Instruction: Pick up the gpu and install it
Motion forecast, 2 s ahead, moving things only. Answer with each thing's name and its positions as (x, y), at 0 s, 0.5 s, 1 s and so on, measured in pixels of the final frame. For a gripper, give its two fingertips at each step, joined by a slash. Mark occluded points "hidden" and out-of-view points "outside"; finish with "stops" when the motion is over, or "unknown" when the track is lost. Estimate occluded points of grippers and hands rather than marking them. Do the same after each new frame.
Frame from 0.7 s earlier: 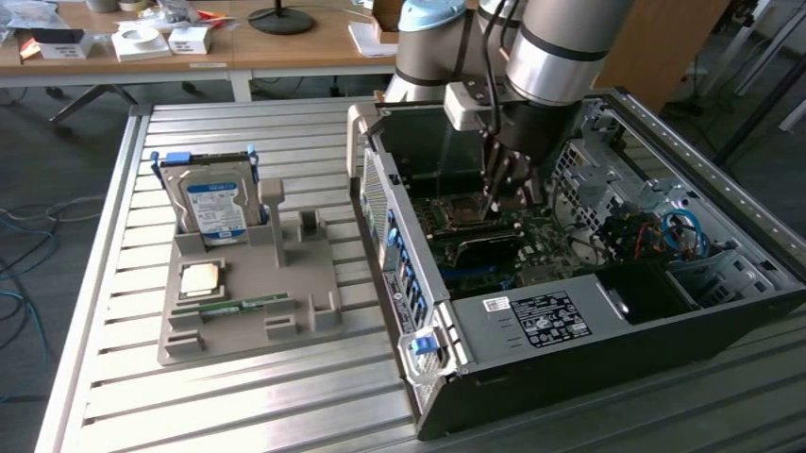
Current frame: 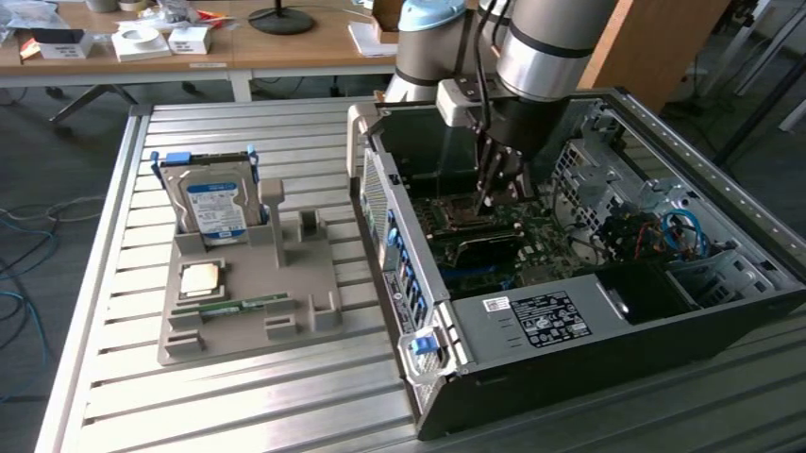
gripper: (483, 211)/(483, 211) (481, 213)/(481, 214) (480, 216)/(480, 217) (476, 221)/(476, 221) (474, 225)/(474, 225)

